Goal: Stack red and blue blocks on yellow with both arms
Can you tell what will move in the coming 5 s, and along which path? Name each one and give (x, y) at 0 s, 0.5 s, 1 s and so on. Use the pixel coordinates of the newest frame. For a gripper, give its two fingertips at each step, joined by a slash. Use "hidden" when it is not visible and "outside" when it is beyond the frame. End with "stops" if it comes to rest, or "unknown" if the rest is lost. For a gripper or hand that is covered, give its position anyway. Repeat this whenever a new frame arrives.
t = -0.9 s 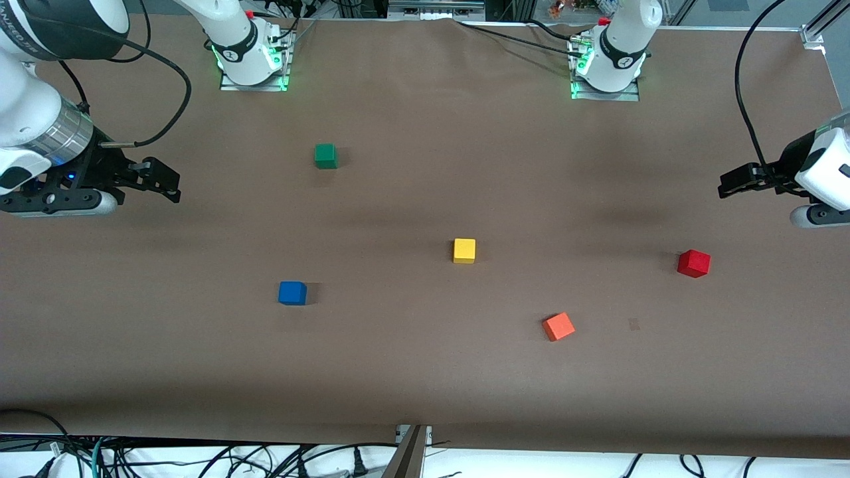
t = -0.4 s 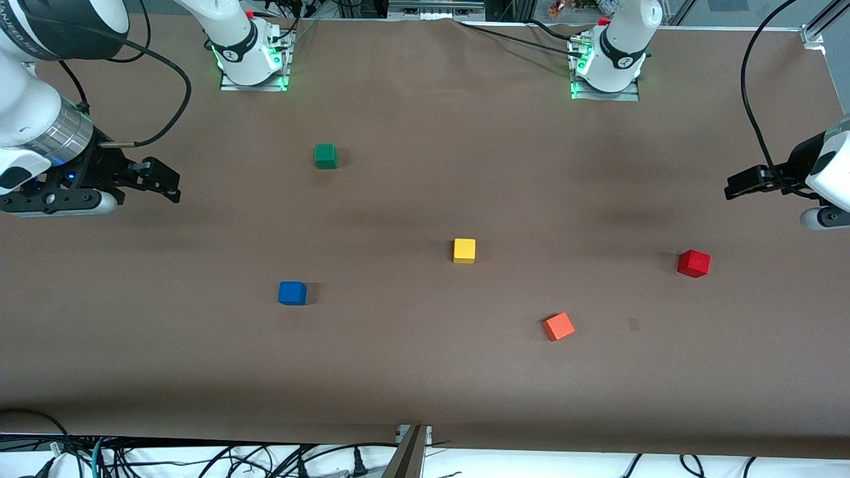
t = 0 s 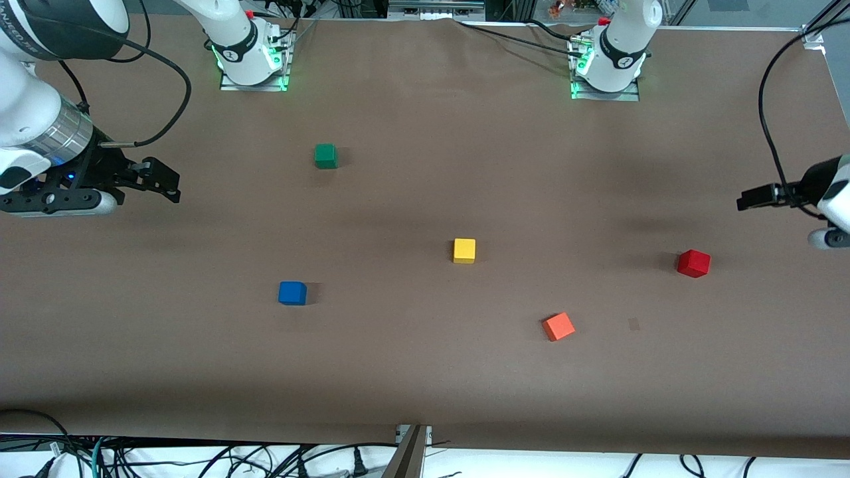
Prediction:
red block: (693, 263) (693, 263) (693, 263) (693, 263) (694, 265) (625, 256) (545, 246) hidden (470, 240) stops
blue block: (292, 292) (292, 292) (292, 292) (292, 292) (292, 292) (282, 281) (269, 269) (260, 250) (266, 240) (274, 239) (274, 240)
robot's left gripper: (740, 205)/(789, 202) (716, 247)/(757, 252) (693, 268)/(729, 279) (686, 265)/(721, 278) (690, 262)/(713, 272) (676, 271)/(698, 277) (556, 255)/(579, 258) (473, 232)/(494, 238) (456, 230)/(477, 235) (453, 235)/(474, 239) (454, 243)/(475, 246)
robot's right gripper: (124, 201)/(175, 199) (144, 227)/(194, 225) (210, 257)/(253, 252) (271, 294)/(307, 285) (277, 302)/(310, 294) (282, 301)/(302, 296) (268, 286)/(290, 281) (243, 255)/(268, 249) (253, 249)/(279, 245) (259, 248)/(285, 244) (260, 250)/(286, 245)

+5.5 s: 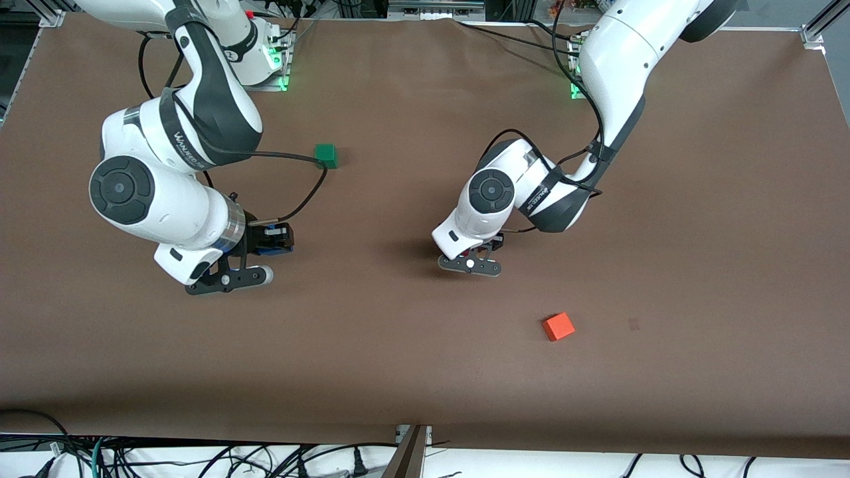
blue block: (274, 242) (288, 241) (364, 230) (434, 219) hidden (467, 232) stops
robot's left gripper: (452, 243)/(478, 247) (483, 265)/(524, 265) (592, 283)/(640, 275) (715, 254)/(769, 249) (731, 230)/(787, 228) (722, 208)/(775, 205) (716, 208)/(768, 205) stops
robot's right gripper: (260, 250)/(286, 246) (265, 251)/(291, 248) (349, 233)/(375, 235) (435, 225)/(459, 229) (453, 228)/(476, 232) (453, 237)/(476, 239) (455, 237)/(478, 239) (453, 236)/(480, 238) (436, 238)/(476, 242) (321, 250)/(363, 266) (188, 216)/(232, 226)

